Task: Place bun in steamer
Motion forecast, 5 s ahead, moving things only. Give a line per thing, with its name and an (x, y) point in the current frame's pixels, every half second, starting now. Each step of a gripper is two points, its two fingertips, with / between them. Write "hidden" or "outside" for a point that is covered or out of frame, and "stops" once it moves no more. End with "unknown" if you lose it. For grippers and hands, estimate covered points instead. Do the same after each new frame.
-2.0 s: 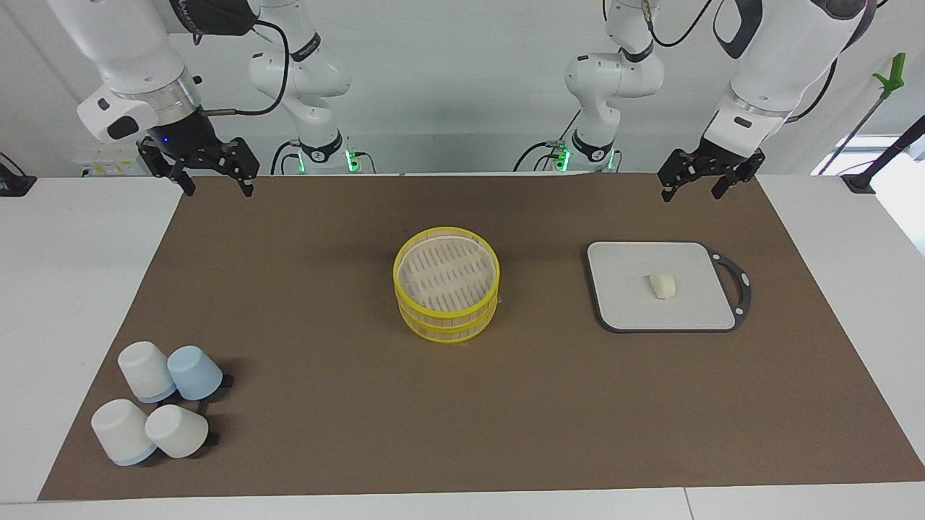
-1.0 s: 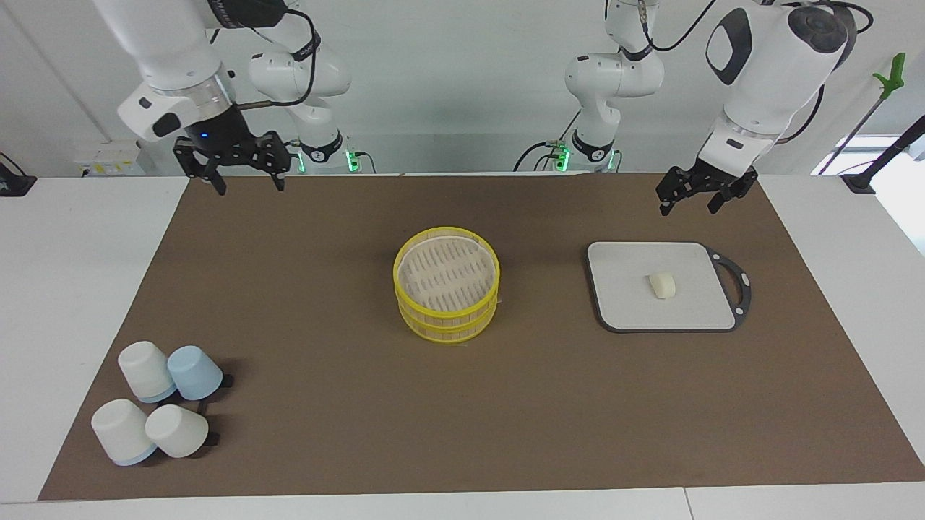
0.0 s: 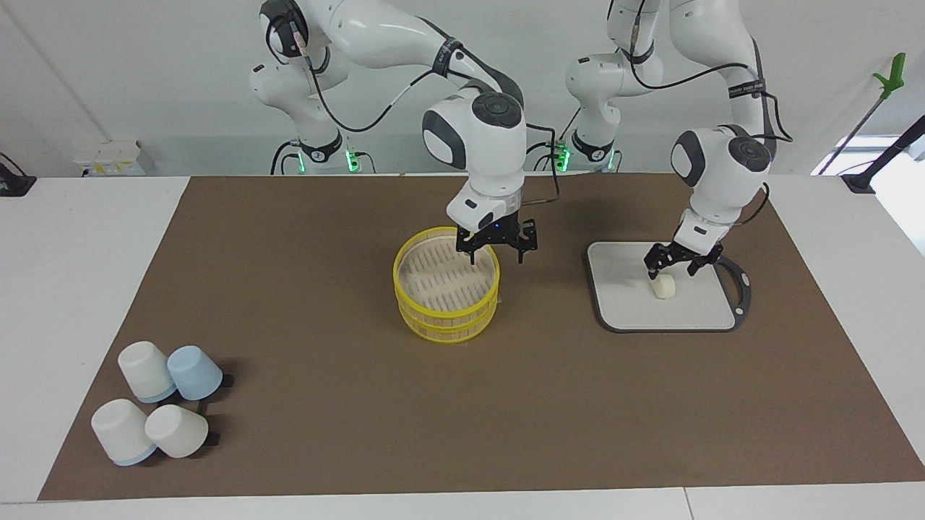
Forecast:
yellow-rimmed steamer lid: (447, 276) (447, 276) (447, 276) (401, 261) (296, 258) (208, 263) (195, 261) (198, 260) (234, 261) (370, 261) (410, 268)
small white bun: (662, 286) (662, 286) (665, 287) (661, 285) (615, 277) (501, 280) (471, 291) (467, 295) (467, 295) (467, 295) hidden
robot's left gripper: (651, 282)/(687, 278) (650, 285)/(679, 281) (654, 284)/(668, 282) (661, 282)/(673, 281) (573, 266)/(585, 263) (469, 273)/(482, 270) (457, 295)/(469, 291) (450, 295)/(481, 287) (495, 279)/(533, 266) (617, 242)/(660, 232) (657, 205)/(702, 198)
robot's right gripper: (474, 270)/(516, 269) (484, 265)/(512, 264) (493, 268)/(497, 267) (463, 255)/(467, 254) (324, 244)/(329, 243) (244, 246)/(249, 245) (255, 242)/(260, 241) (256, 242)/(260, 241) (289, 246)/(294, 245) (425, 247)/(429, 246) (486, 271)/(490, 270)

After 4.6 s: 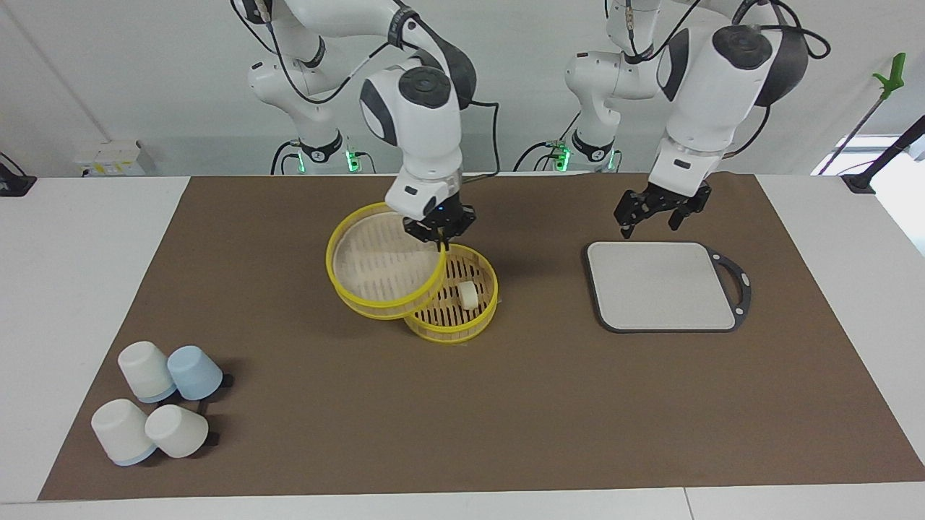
yellow-rimmed steamer lid: (386, 261) (414, 269) (442, 277) stops
robot's left gripper: (628, 236)/(672, 227) (658, 202)/(703, 196) stops
robot's right gripper: (440, 250)/(444, 249) (487, 271)/(491, 270) (491, 272)/(495, 272) (497, 269)/(501, 268) (499, 270)/(503, 269) (496, 271)/(500, 270) (494, 271)/(498, 270) (477, 270)/(509, 266) (396, 251)/(443, 254) (240, 212)/(292, 217) (213, 196)/(266, 200)

